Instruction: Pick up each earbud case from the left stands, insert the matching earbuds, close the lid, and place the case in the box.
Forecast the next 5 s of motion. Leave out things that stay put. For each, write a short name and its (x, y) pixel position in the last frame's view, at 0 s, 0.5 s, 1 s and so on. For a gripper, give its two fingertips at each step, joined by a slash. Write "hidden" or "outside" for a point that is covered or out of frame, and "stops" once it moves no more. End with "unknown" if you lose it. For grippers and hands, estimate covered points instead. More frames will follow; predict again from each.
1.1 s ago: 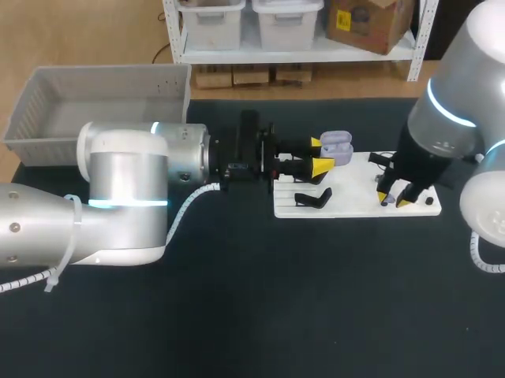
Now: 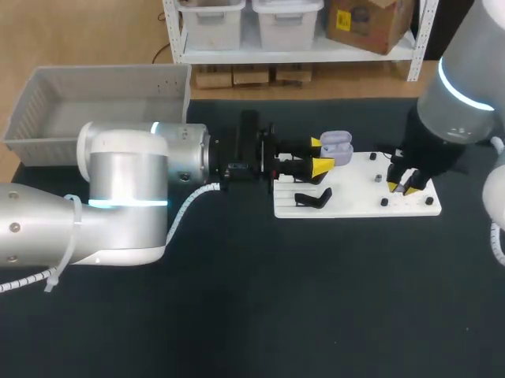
purple earbud: (398, 189) (394, 180) (373, 164) (351, 149) (336, 139) (333, 140) (333, 141) (332, 142) (331, 143) (331, 146) (331, 147)
robot's right gripper: (395, 189)/(404, 192) (391, 173)/(402, 172) (362, 151)/(373, 148) (344, 145)/(354, 141) (330, 142)/(339, 138) (329, 143)/(338, 139) (328, 143)/(338, 139) (327, 144)/(337, 141) (326, 146)/(335, 142) (320, 149)/(349, 137) (335, 120)/(391, 111)

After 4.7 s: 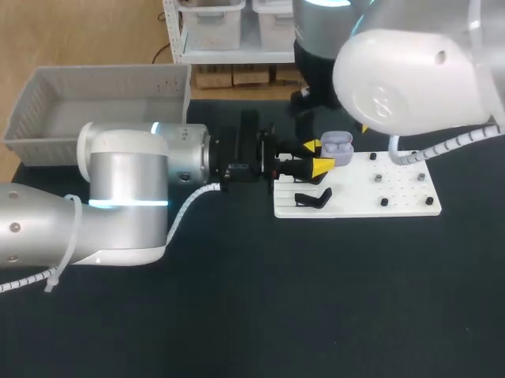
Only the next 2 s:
robot's right gripper: (316, 146)/(361, 129) (342, 109)/(397, 111) (347, 125)/(399, 133) (346, 140)/(399, 142) (346, 134)/(400, 138)

